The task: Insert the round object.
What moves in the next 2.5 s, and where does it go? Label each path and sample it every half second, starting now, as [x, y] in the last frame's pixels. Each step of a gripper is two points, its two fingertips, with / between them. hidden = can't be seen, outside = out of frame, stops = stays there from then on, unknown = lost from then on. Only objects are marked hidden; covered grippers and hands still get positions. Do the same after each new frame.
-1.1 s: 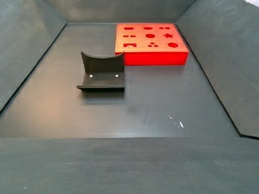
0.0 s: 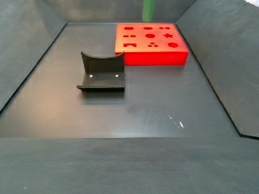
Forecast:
green cylinder peg: [149, 6] [150, 12] [152, 18] [152, 23] [149, 28] [148, 32]
robot gripper: outside outside [146, 14]/[159, 14] [146, 19]/[159, 19] [144, 25]/[156, 25] [142, 29]/[155, 29]

